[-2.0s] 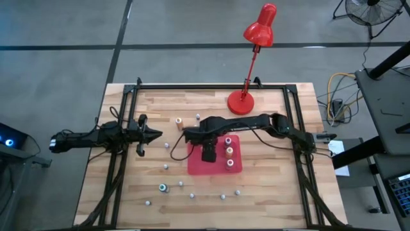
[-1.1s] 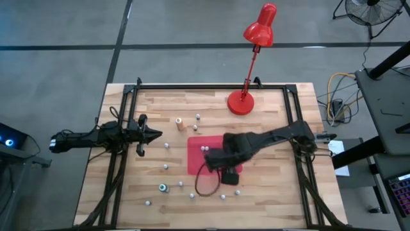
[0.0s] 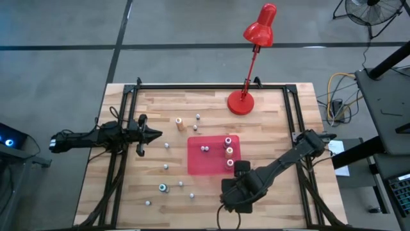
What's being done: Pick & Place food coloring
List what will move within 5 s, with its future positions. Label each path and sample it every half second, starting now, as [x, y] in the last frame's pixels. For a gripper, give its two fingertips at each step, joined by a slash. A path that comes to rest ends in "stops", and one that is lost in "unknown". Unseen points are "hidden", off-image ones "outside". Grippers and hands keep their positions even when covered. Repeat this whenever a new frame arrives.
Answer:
robot's right gripper: [238, 193]/[238, 180] [239, 192]/[239, 179] [239, 194]/[239, 181] [239, 196]/[240, 184] [239, 196]/[240, 184] [238, 197]/[239, 185] [238, 196]/[238, 186] [237, 194]/[238, 188] [240, 192]/[240, 189] [237, 189]/[237, 185] [222, 175]/[222, 172]

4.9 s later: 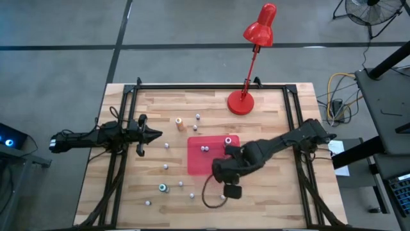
robot's right gripper: [225, 179]/[225, 175] [216, 162]/[216, 159] [212, 150]/[213, 147] [211, 151]/[212, 149] [212, 151]/[213, 148] [212, 151]/[212, 148] [209, 152]/[209, 150] [210, 151]/[210, 148] [210, 150]/[210, 146] [209, 151]/[210, 144] [211, 145]/[212, 137]

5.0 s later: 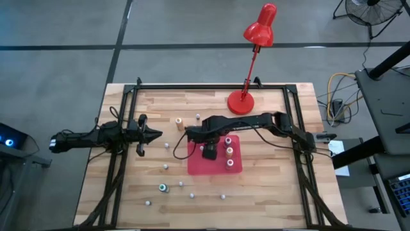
robot's right gripper: [210, 146]/[212, 137] [211, 157]/[212, 143] [221, 185]/[221, 167] [226, 204]/[222, 186] [226, 209]/[222, 193] [224, 209]/[220, 193] [225, 204]/[222, 189] [224, 205]/[221, 191] [223, 205]/[221, 192] [223, 203]/[221, 194] [223, 201]/[222, 197]

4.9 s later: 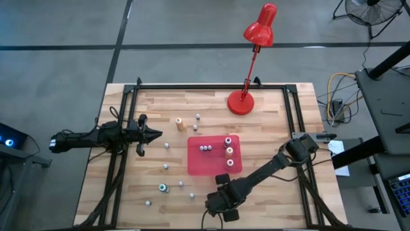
robot's right gripper: [223, 202]/[222, 197] [226, 199]/[225, 195] [226, 195]/[225, 191] [231, 191]/[230, 187] [218, 175]/[217, 172] [212, 161]/[212, 158] [213, 154]/[213, 151] [213, 153]/[213, 150] [212, 157]/[212, 155] [211, 158]/[210, 155] [207, 162]/[204, 161]

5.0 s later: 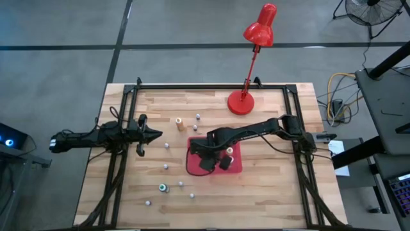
robot's right gripper: [207, 162]/[204, 161] [206, 162]/[203, 160] [203, 164]/[201, 163] [201, 159]/[198, 158] [198, 157]/[195, 156] [200, 155]/[197, 154] [201, 153]/[199, 153] [203, 154]/[201, 153] [204, 154]/[199, 152] [201, 151]/[195, 148] [202, 148]/[197, 144]

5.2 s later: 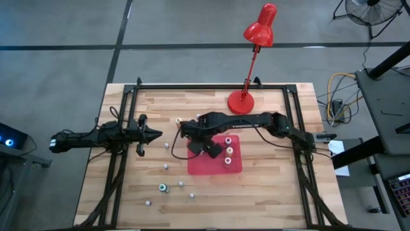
robot's right gripper: [202, 147]/[197, 142] [195, 129]/[194, 122] [196, 114]/[197, 107] [199, 106]/[200, 100] [197, 111]/[199, 106] [195, 117]/[196, 112] [195, 119]/[197, 114] [196, 120]/[197, 115] [197, 120]/[198, 116] stops

